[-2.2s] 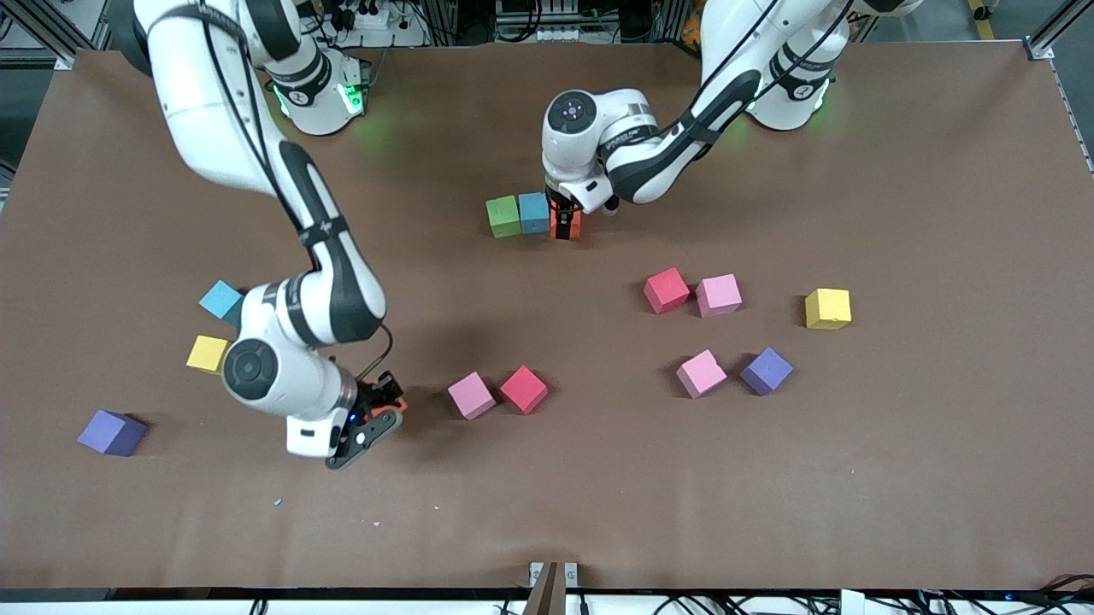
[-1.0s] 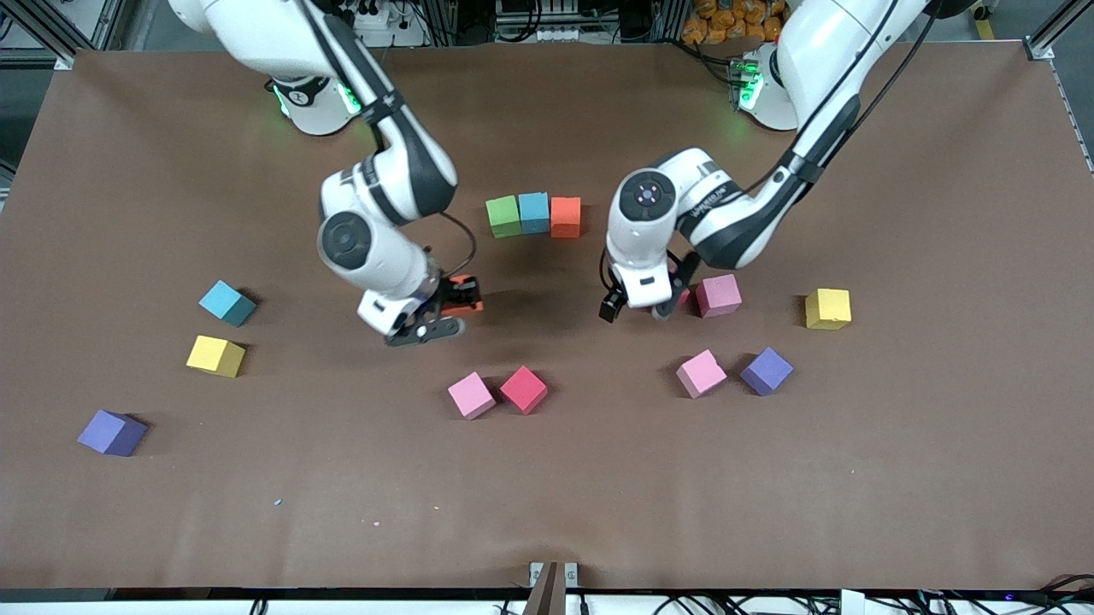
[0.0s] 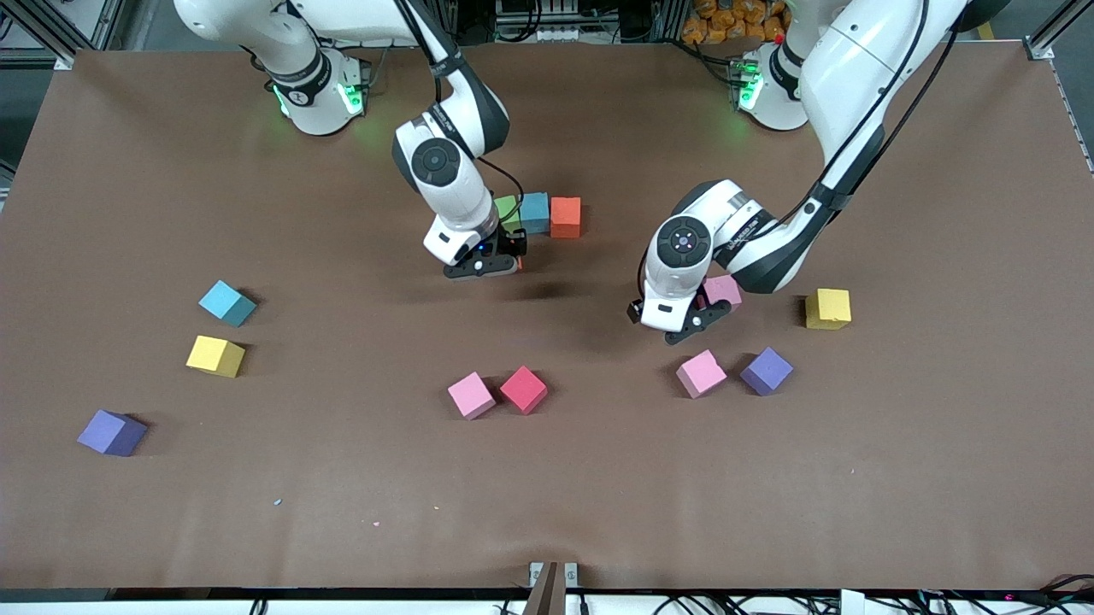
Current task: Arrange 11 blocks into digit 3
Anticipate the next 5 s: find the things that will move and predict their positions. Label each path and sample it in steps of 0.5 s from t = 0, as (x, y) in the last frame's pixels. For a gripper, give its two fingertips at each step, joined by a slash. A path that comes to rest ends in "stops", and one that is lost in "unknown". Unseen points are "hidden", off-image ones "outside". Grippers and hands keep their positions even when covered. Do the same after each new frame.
robot's left gripper: (645, 316)/(683, 293) (650, 311)/(689, 289) (650, 303)/(689, 282) (642, 301)/(681, 282) (648, 300)/(672, 289) (648, 304)/(673, 293) (648, 311)/(673, 299) (645, 312)/(670, 300) (650, 324)/(676, 310) (656, 336)/(682, 321) (667, 343)/(693, 327)
robot's right gripper: (489, 265)/(514, 261) (495, 257)/(520, 253) (494, 257)/(519, 253) (491, 256)/(516, 253) (493, 255)/(518, 251) (494, 255)/(518, 251) (484, 256)/(522, 250) (478, 263)/(519, 258) (453, 283)/(498, 279) (392, 328)/(439, 319) (304, 368)/(350, 349)

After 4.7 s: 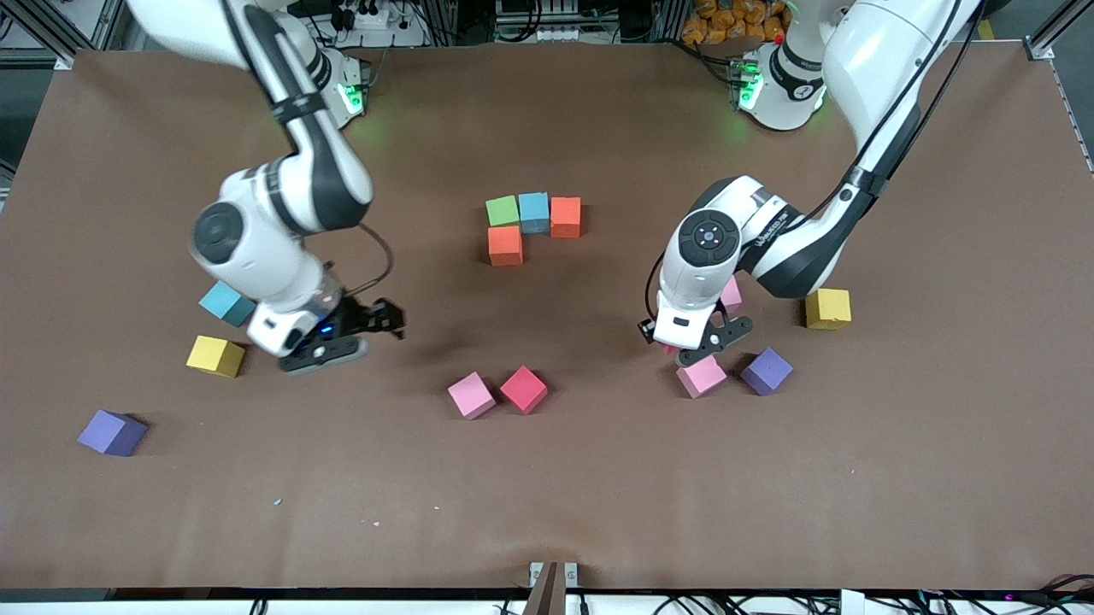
red block: (680, 330) (689, 335) (695, 338) (700, 339) (707, 342) stops
robot's left gripper: (659, 338)/(685, 323) (673, 346)/(699, 331) (673, 349)/(699, 333) (678, 350)/(702, 331) (695, 356)/(718, 337) stops
robot's right gripper: (356, 347)/(403, 334) (276, 374)/(322, 352) (199, 382)/(244, 359) (179, 358)/(221, 349) (190, 348)/(231, 346) (180, 352)/(222, 351) (185, 355)/(226, 354) (188, 361)/(227, 360) (198, 367)/(223, 366) (203, 368)/(226, 367) (195, 367)/(236, 366)

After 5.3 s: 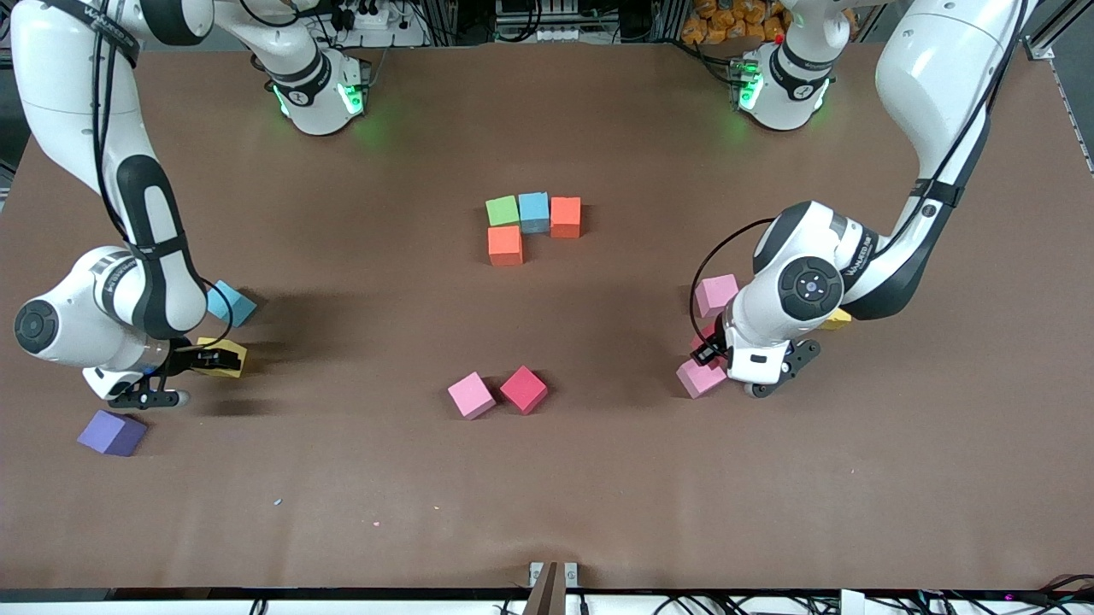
yellow block: (221, 357) (228, 358) (284, 350) (371, 321) (452, 292) (489, 285) (503, 282) (506, 278) stops
red block: (714, 343) (720, 343) (721, 343) (721, 343) (722, 343) (726, 344) (732, 345) stops
robot's left gripper: (702, 354)/(726, 336) (709, 353)/(732, 334) (709, 352)/(732, 333) (709, 352)/(733, 333) (709, 352)/(733, 333) (717, 354)/(740, 335) (718, 351)/(742, 332) (722, 355)/(745, 336) stops
robot's right gripper: (200, 366)/(236, 365) (210, 367)/(233, 366) (265, 368)/(290, 364) (357, 332)/(383, 329) (440, 300)/(466, 300) (477, 293)/(502, 296) (491, 289)/(515, 291) (492, 286)/(516, 288) stops

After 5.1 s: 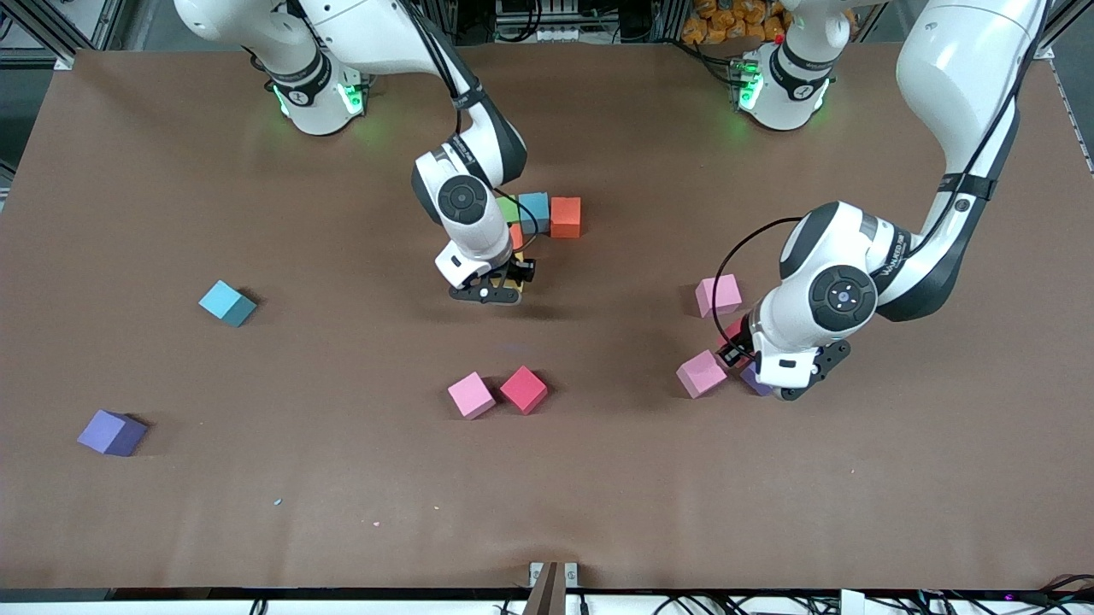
red block: (740, 345) (726, 339) (712, 333) (691, 325) (643, 307) (594, 290) (574, 282) (556, 276) (547, 274) (541, 272) (538, 271)
robot's left gripper: (728, 352)/(751, 332) (727, 352)/(751, 332) (718, 349)/(741, 328) (677, 337)/(697, 314) (632, 322)/(644, 295) (588, 306)/(591, 278) (563, 297)/(563, 270) (554, 294)/(551, 269) (549, 294)/(545, 269) (542, 290)/(538, 265) (538, 287)/(535, 262)
robot's right gripper: (494, 281)/(518, 282) (493, 281)/(519, 282) (483, 279)/(525, 280) (477, 282)/(521, 284) (427, 297)/(474, 294) (368, 328)/(418, 320) (322, 348)/(371, 335) (310, 358)/(360, 344) (353, 380)/(402, 380) (406, 378)/(443, 399) (437, 372)/(466, 402)

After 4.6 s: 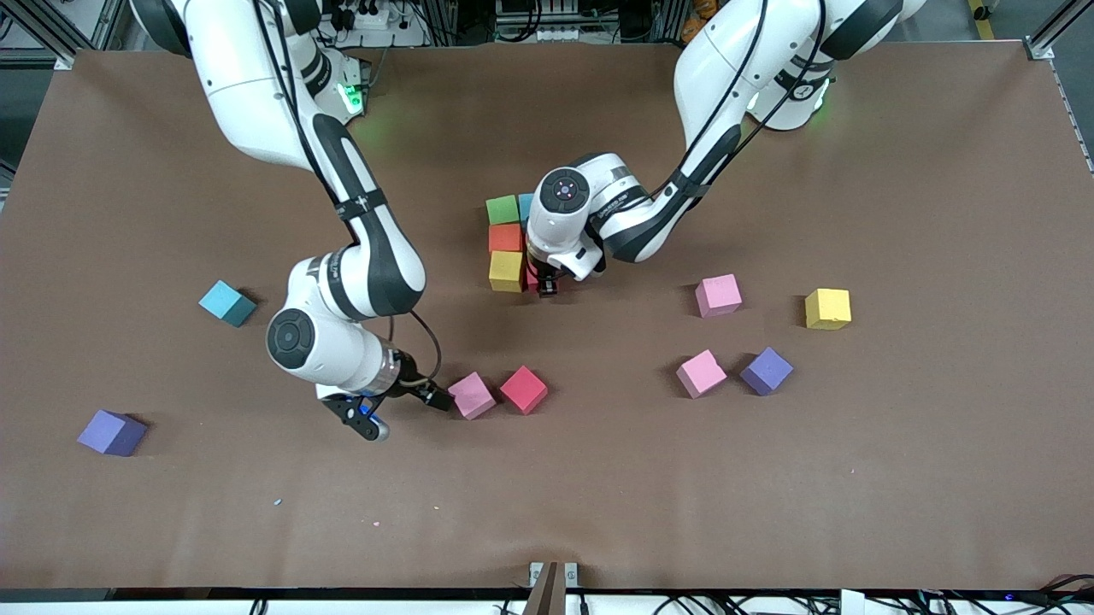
pink block: (472, 396) (472, 396) (472, 396) (472, 396) (472, 396) (472, 395) (474, 393) (476, 390) (480, 380) (489, 358) (498, 336)
robot's left gripper: (542, 290)/(538, 265) (538, 287)/(535, 262) (536, 286)/(533, 261) (535, 288)/(532, 255) (529, 295)/(529, 257) (531, 294)/(533, 255) (540, 300)/(544, 259) (574, 332)/(583, 290) (633, 367)/(657, 326) (674, 384)/(711, 354) (674, 384)/(716, 361)
robot's right gripper: (413, 375)/(449, 400) (437, 372)/(466, 403) (431, 384)/(457, 416) (452, 377)/(472, 413) (449, 378)/(467, 416) (454, 378)/(470, 416) (458, 378)/(475, 414) (465, 384)/(479, 406) (473, 383)/(490, 400) (471, 361)/(496, 368) (484, 335)/(510, 338)

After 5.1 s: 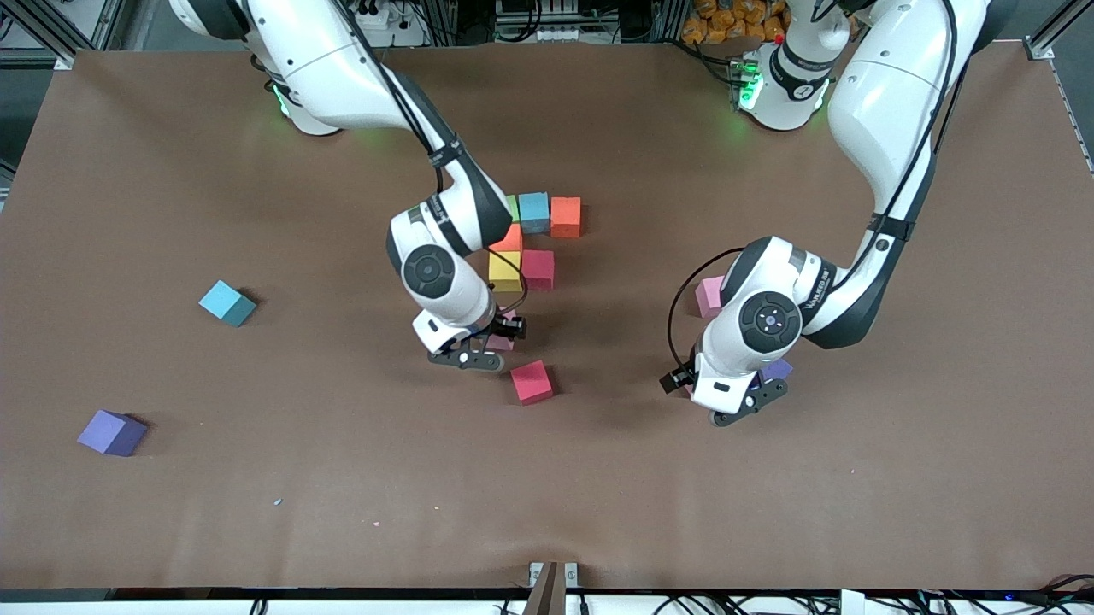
pink block: (499, 333) (499, 327) (500, 319) (501, 311) stops
pink block: (701, 374) (701, 374) (701, 374) (701, 374) (701, 374) (701, 374) (701, 374) (701, 375) (691, 372) (665, 354) (629, 329)
robot's left gripper: (675, 384)/(716, 362) (679, 385)/(721, 364) (679, 384)/(722, 365) (686, 386)/(729, 368) (686, 386)/(729, 368) (683, 383)/(726, 366) (684, 382)/(726, 365) (691, 381)/(716, 370) (681, 379)/(704, 366) (653, 366)/(670, 344) (620, 342)/(628, 317)
robot's right gripper: (485, 334)/(512, 336) (485, 328)/(512, 330) (491, 320)/(517, 321) (489, 313)/(515, 314) (487, 311)/(513, 312) (488, 310)/(514, 311) (481, 307)/(519, 308) (484, 307)/(524, 307) (473, 316)/(517, 317) (439, 325)/(486, 327) (386, 356)/(434, 351)

